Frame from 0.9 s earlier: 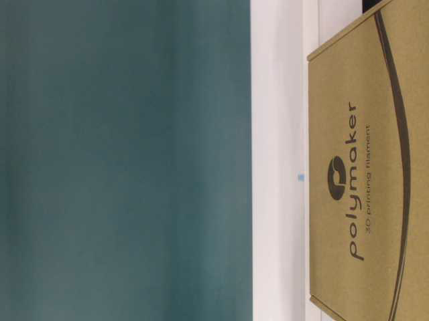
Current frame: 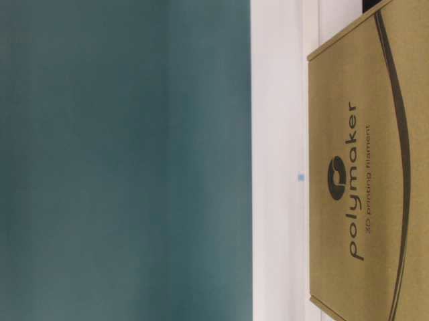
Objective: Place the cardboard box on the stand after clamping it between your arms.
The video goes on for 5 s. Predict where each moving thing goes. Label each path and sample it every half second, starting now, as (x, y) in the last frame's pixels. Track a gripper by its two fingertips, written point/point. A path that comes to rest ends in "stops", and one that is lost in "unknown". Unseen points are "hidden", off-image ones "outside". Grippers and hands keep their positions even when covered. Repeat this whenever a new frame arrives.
brown Polymaker cardboard box: (389, 178) (389, 178) (389, 176) (389, 175) (382, 179) (323, 178) (282, 176) (262, 174) (256, 168) (254, 170) (256, 178)
left gripper: outside outside outside outside outside outside outside (258, 320)/(243, 309) (258, 313)/(242, 295) (256, 306)/(240, 285) (254, 303)/(239, 286)
right gripper: outside outside outside (421, 2)/(398, 13) (420, 5)/(396, 24) (336, 3)/(311, 23) (293, 6)/(266, 29) (289, 13)/(259, 40) (284, 20)/(256, 46) (274, 36)/(252, 57) (273, 55)/(252, 70)

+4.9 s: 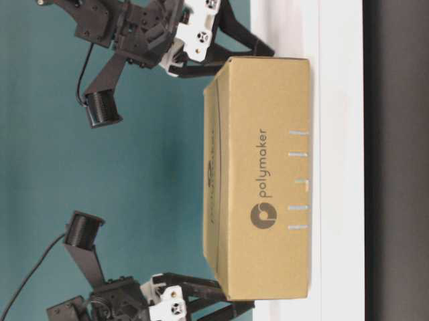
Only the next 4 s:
left gripper: (254, 304)/(240, 286) (252, 298)/(237, 283) (239, 302)/(222, 289) (232, 305)/(212, 293) outside outside outside outside outside
right gripper: (274, 54)/(253, 69) (266, 63)/(248, 76) (256, 61)/(237, 71) (230, 43)/(212, 50) (201, 18)/(185, 24) outside outside outside outside

